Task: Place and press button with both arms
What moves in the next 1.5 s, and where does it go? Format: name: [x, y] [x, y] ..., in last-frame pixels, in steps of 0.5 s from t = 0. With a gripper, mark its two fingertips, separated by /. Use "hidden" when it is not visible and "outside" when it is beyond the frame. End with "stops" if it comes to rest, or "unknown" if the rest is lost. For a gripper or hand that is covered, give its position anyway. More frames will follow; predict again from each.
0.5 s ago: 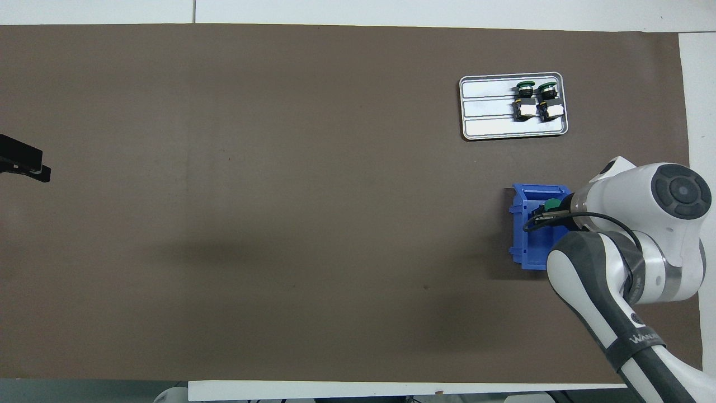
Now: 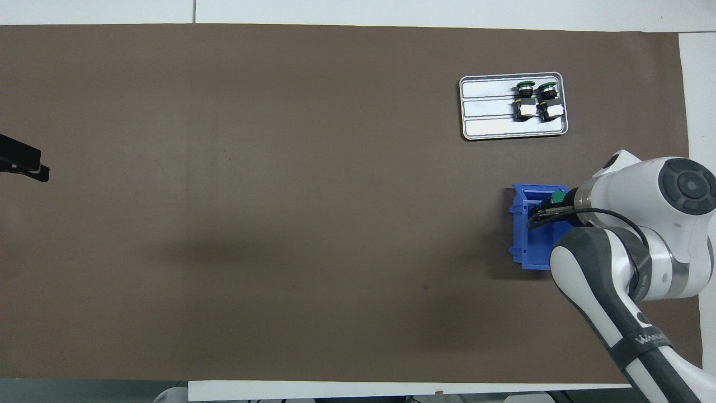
robot's right gripper: [563, 214]/[535, 217] [605, 188]/[558, 193] [703, 160]/[638, 164] [707, 155]/[644, 156]

